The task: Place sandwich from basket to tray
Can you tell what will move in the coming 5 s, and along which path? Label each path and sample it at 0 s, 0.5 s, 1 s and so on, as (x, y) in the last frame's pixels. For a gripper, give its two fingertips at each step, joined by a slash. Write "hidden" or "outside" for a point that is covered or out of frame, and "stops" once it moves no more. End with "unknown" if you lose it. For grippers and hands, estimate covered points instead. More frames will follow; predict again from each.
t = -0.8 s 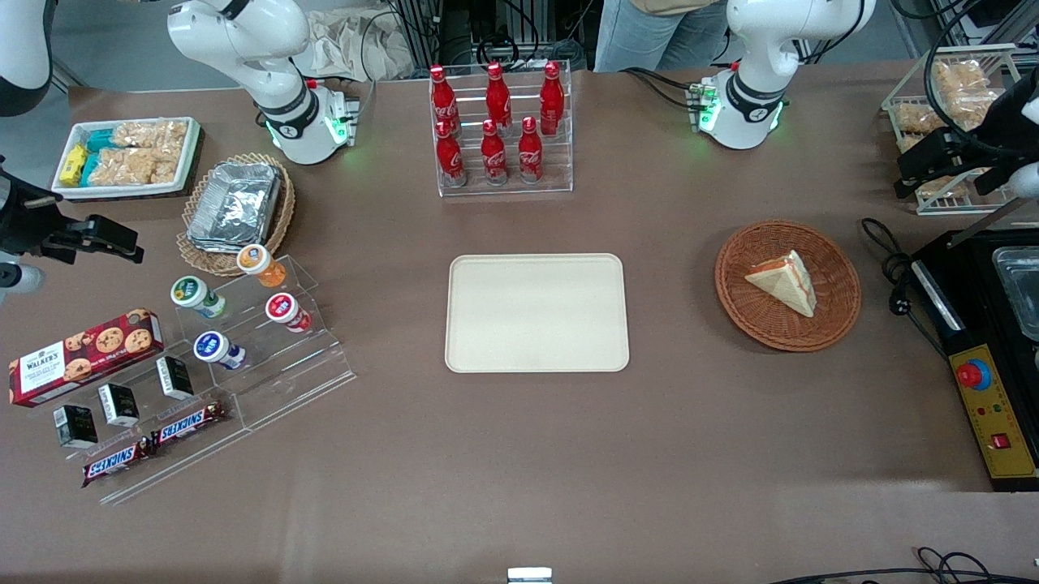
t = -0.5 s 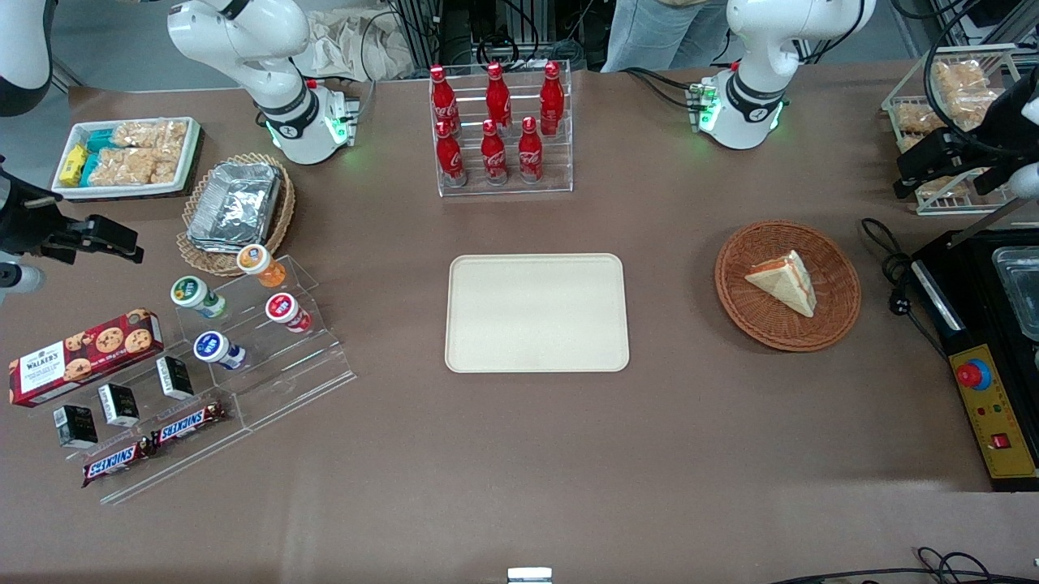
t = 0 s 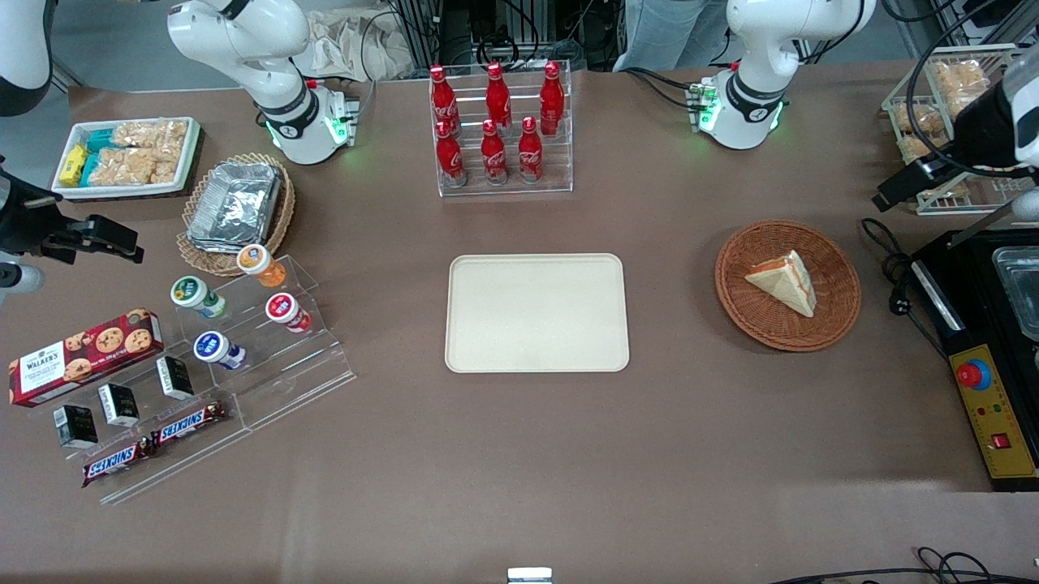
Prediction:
triangular sandwich: (786, 282) (786, 282) (786, 282) (786, 282) (786, 282) (786, 282) (787, 282) (790, 281) (788, 260) (740, 259) (661, 277)
gripper: (881, 206)/(938, 179) (855, 185)/(900, 151) (816, 227)/(853, 193) (806, 255)/(836, 222) (790, 271)/(817, 240) (781, 286)/(805, 256) (774, 293)/(796, 265) (778, 288)/(788, 275) (795, 246)/(804, 239) (735, 231)/(748, 227) (646, 253)/(660, 252)

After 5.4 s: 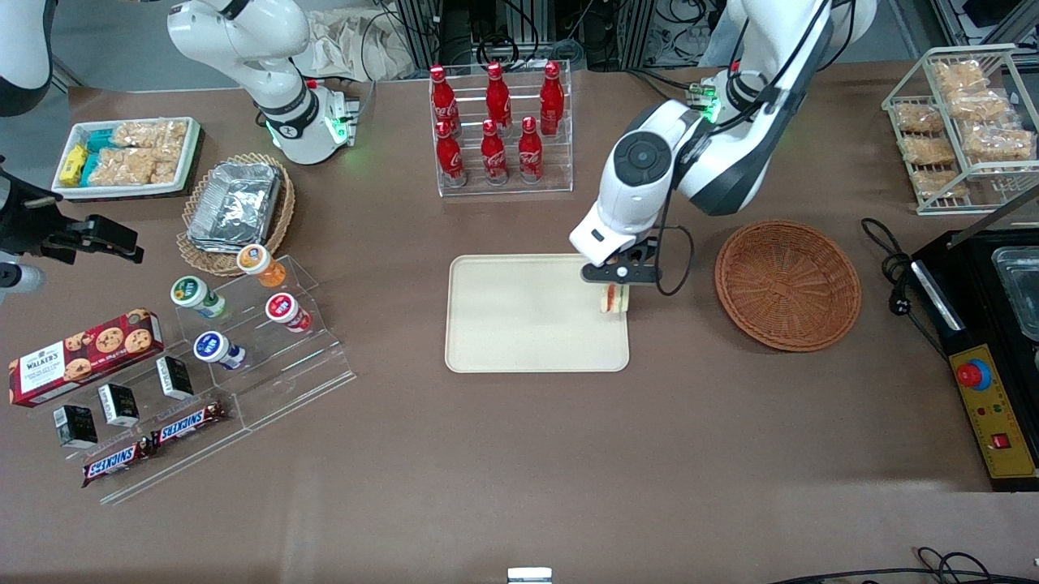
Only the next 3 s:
gripper: (607, 263)/(620, 263) (601, 276)/(613, 277) (604, 286)/(616, 288) (590, 289)/(624, 293) (591, 283)/(644, 285) (674, 262)/(740, 262) (811, 241)/(880, 234)

